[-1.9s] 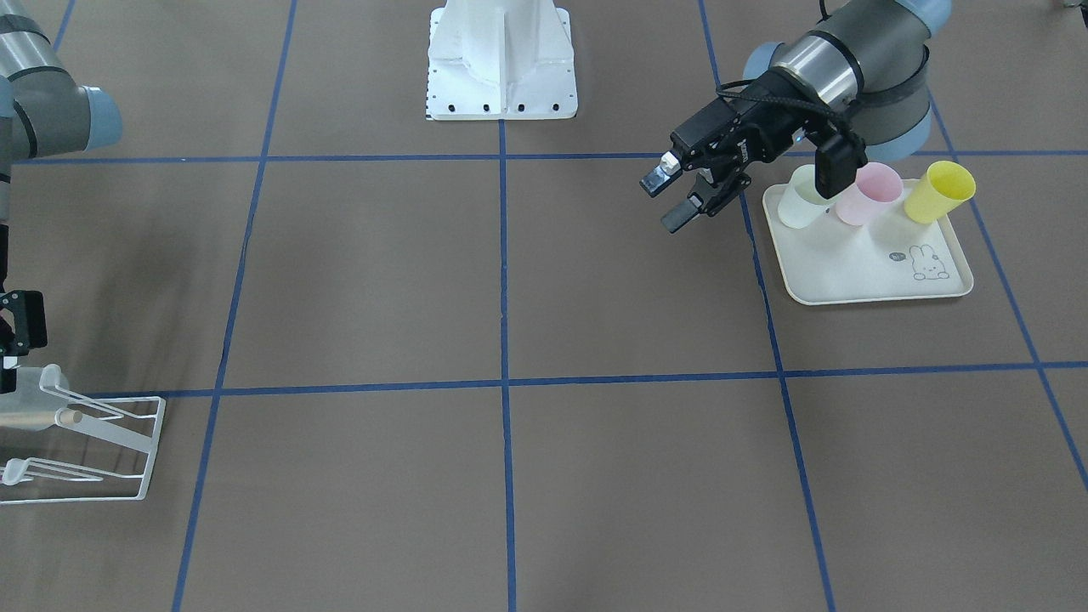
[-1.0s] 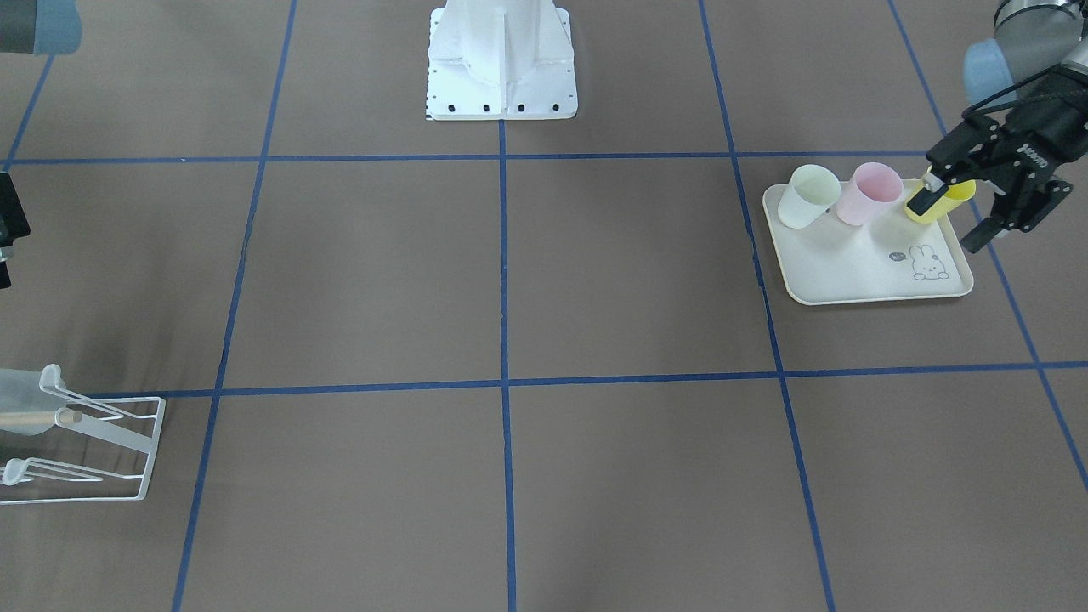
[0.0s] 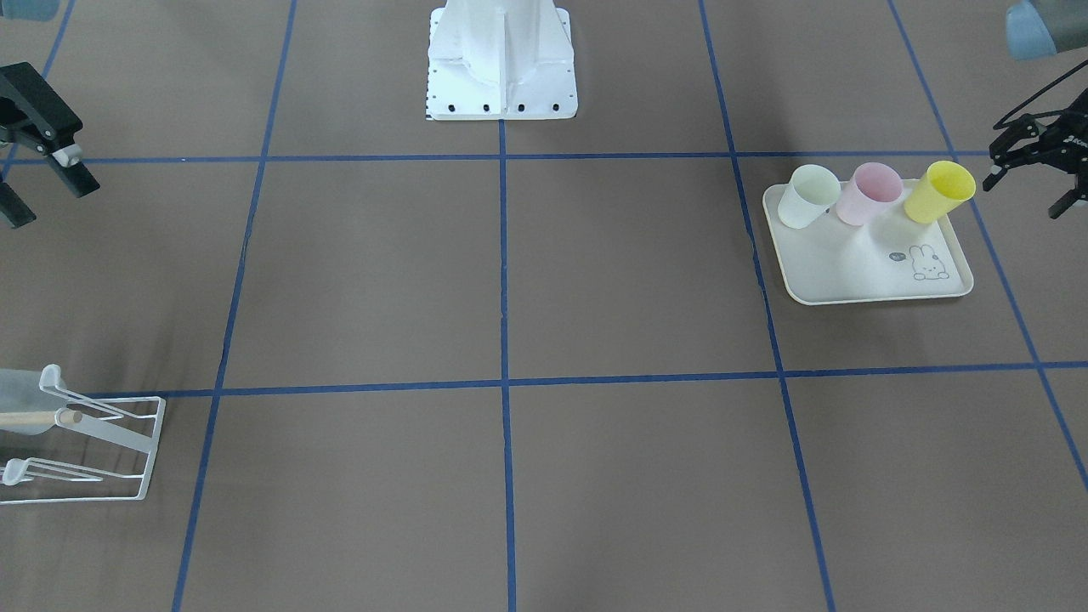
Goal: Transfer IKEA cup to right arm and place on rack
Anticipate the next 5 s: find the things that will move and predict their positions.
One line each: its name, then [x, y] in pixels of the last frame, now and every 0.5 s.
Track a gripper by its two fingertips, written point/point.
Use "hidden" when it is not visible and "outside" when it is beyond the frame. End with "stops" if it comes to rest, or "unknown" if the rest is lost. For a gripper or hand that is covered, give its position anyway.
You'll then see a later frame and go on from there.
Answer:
yellow cup: [938, 192] [938, 192] [938, 192] [938, 192] [938, 192] [938, 192] [942, 194] [964, 207] [986, 220] [994, 243] [969, 292]
robot's left gripper: [1050, 207]/[988, 183] [1068, 207]/[1005, 187] [1057, 210]/[996, 189] [1033, 211]/[976, 188] [1018, 209]/[963, 184] [1002, 206]/[950, 180] [989, 204]/[952, 185] [960, 187]/[958, 187] [989, 186]/[988, 185] [1042, 241]/[1040, 240] [1018, 288]/[1016, 287]
robot's right gripper: [91, 195]/[31, 225] [121, 175]/[74, 207] stops

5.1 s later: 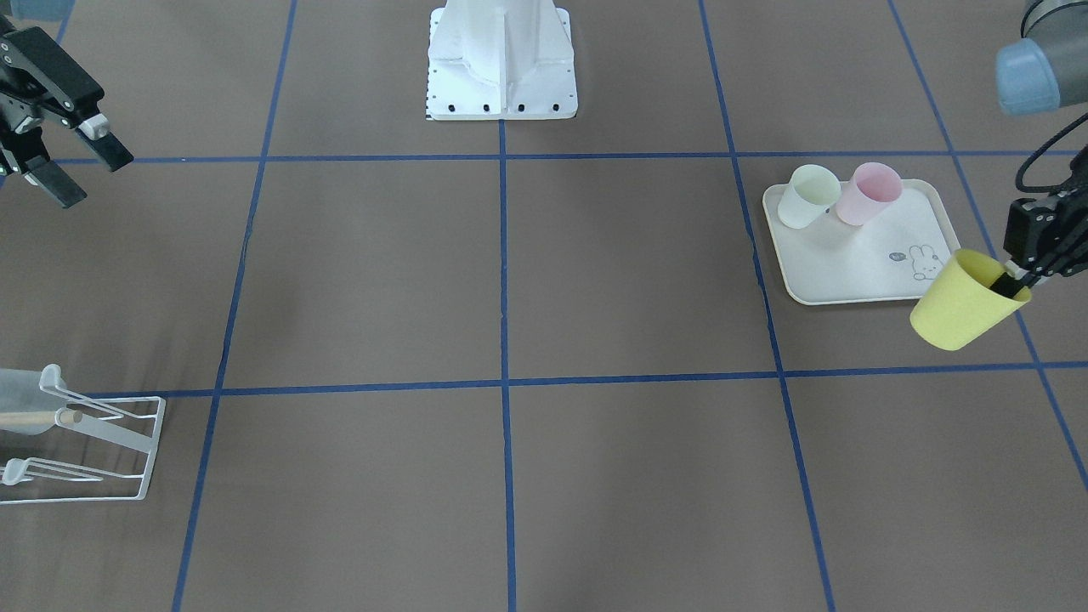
yellow cup: [964, 301] [862, 288] [759, 275] [663, 248] [607, 227] [560, 209] [513, 191] [488, 176] [465, 162] [447, 151] [441, 148]
robot's left gripper: [1003, 292]/[1002, 291] [900, 283]/[899, 283] [786, 274]/[785, 273] [665, 248]/[664, 247] [627, 216]/[627, 216] [557, 193]/[558, 192] [515, 195]/[516, 194] [494, 184]/[494, 183] [473, 170]/[474, 170] [453, 156]/[453, 156] [449, 154]/[449, 154]
robot's right gripper: [126, 169]/[82, 203] [154, 184]/[119, 216] [239, 203]/[204, 234] [329, 191]/[309, 227] [372, 165]/[370, 211] [406, 140]/[410, 192] [408, 134]/[416, 188] [413, 135]/[420, 188] [415, 135]/[422, 188] [425, 142]/[430, 194] [430, 143]/[435, 195]

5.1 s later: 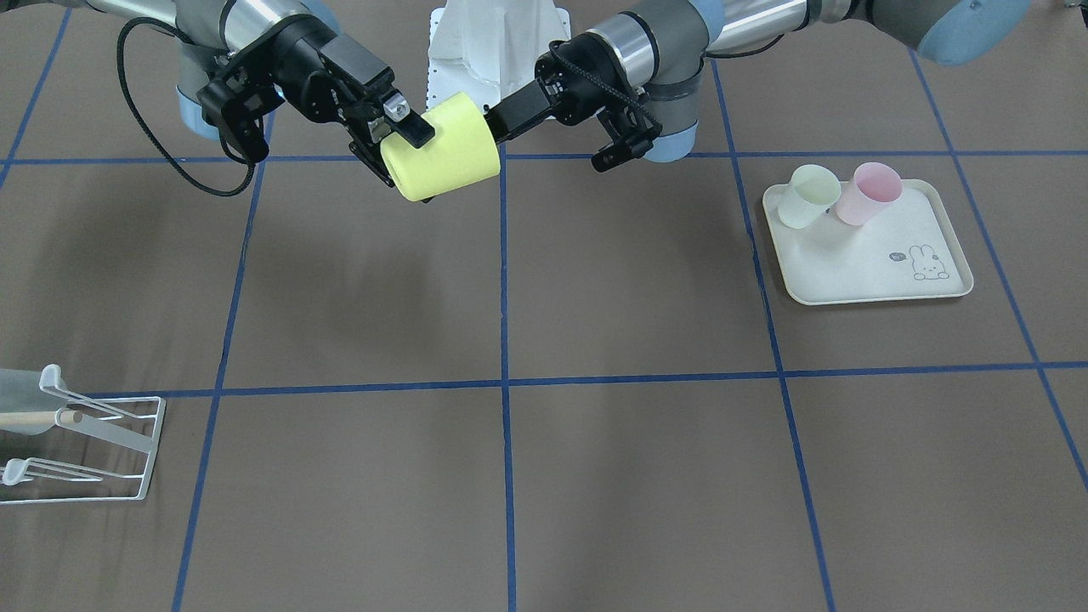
yellow cup: [440, 148] [438, 145] [435, 141] [354, 197] [270, 256] [113, 343] hidden hidden hidden hidden hidden
robot's left gripper: [448, 154]/[449, 154] [444, 153]/[445, 152] [445, 153]/[446, 151] [449, 149]/[465, 127] [476, 131]/[490, 93] [540, 147]/[546, 106] [582, 160]/[584, 117] [635, 152]/[621, 102] [646, 154]/[629, 104] stops
robot's right gripper: [430, 142]/[435, 194] [433, 144]/[437, 194] [438, 149]/[442, 188] [422, 158]/[429, 197] [308, 230]/[318, 267] [122, 361]/[112, 383] outside outside outside outside outside

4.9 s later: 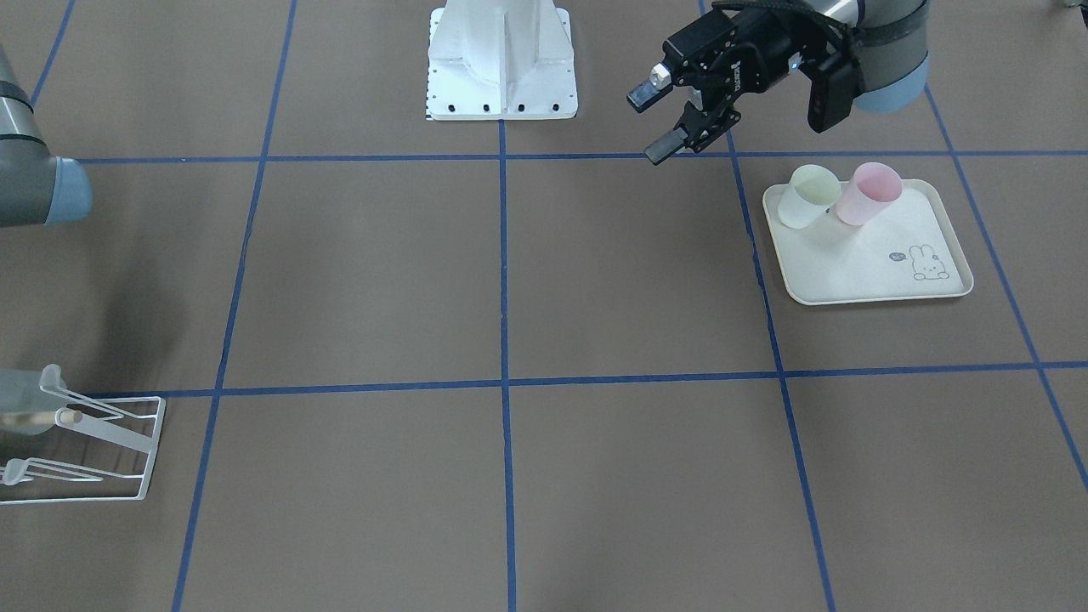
robot's left gripper: [646, 156]/[628, 107] [646, 157]/[629, 108] [644, 155]/[627, 107] [641, 153]/[624, 104] [642, 155]/[625, 107] [643, 155]/[626, 107] [661, 166]/[634, 120] [751, 198]/[706, 162] [876, 209]/[821, 179] [936, 213]/[879, 191] [960, 210]/[904, 191]
robot's right gripper: outside outside outside outside outside outside outside outside [21, 307]/outside [49, 280]/outside [60, 276]/[0, 299]

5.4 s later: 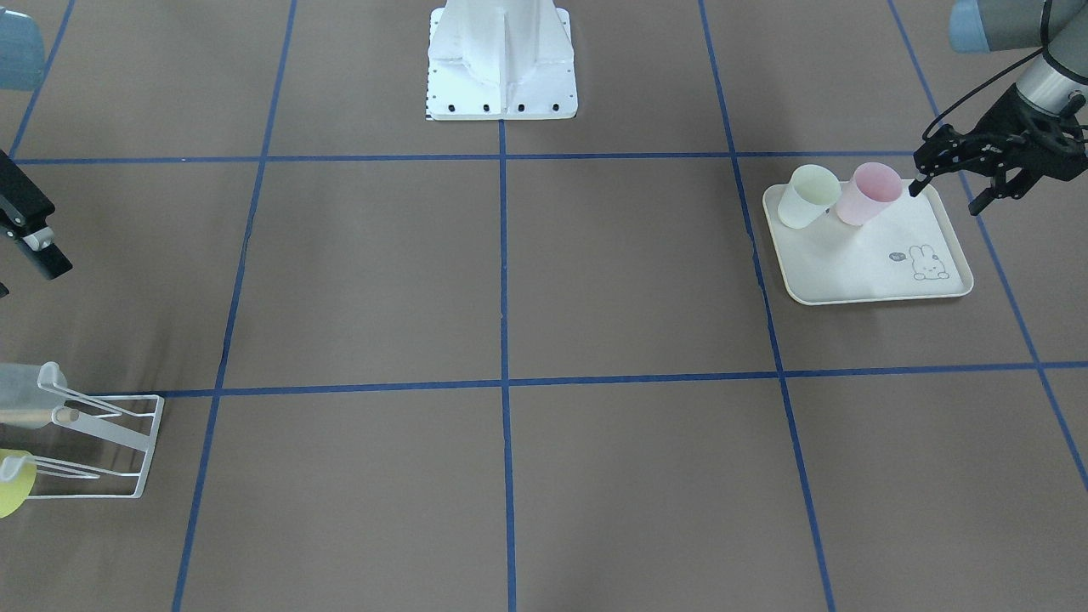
pink cup: [867, 194] [867, 194] [867, 194] [871, 195] [914, 208] [957, 221] [907, 248] [828, 279] [749, 285] [669, 260] [590, 235]
robot's left gripper: [969, 205]/[913, 187] [943, 203]/[889, 185] [928, 201]/[877, 184] [910, 200]/[873, 186] [905, 196]/[903, 196] [980, 209]/[979, 208] [1026, 256]/[1025, 256] [919, 284]/[917, 284] [734, 277]/[733, 277] [646, 277]/[646, 277] [591, 241]/[591, 241]
robot's right gripper: [63, 276]/[3, 300] [63, 277]/[3, 300] [62, 276]/[3, 299] [64, 273]/[6, 297] [68, 270]/[9, 295] [78, 265]/[19, 291] [119, 259]/[65, 286] [192, 258]/[145, 284] [306, 246]/[267, 276] [360, 210]/[337, 249] [397, 187]/[378, 233]

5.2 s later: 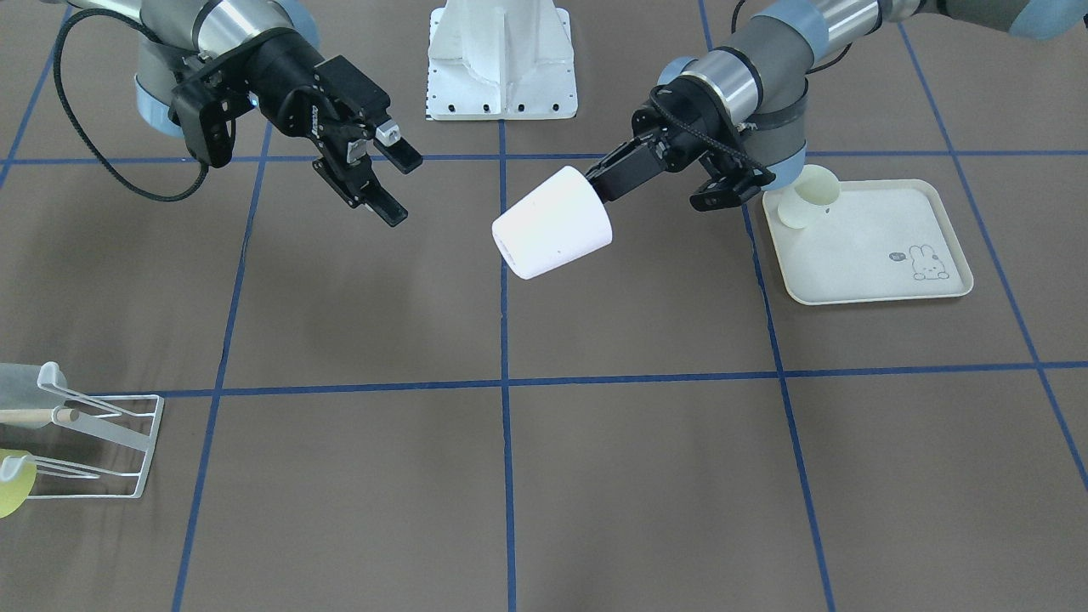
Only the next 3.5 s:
pink cup: [552, 223] [516, 209] [479, 194] [466, 178] [458, 169] [452, 163] [447, 157] [442, 151]
robot's left gripper: [557, 221]/[557, 221] [503, 201]/[504, 201] [484, 194]/[485, 193] [472, 178]/[472, 178] [467, 170]/[467, 170] [455, 160]/[456, 160] [450, 154]/[451, 154] [448, 151]/[448, 151]
robot's right gripper: [417, 170]/[403, 220] [439, 142]/[431, 198] [436, 139]/[432, 195] [435, 144]/[432, 199] stops

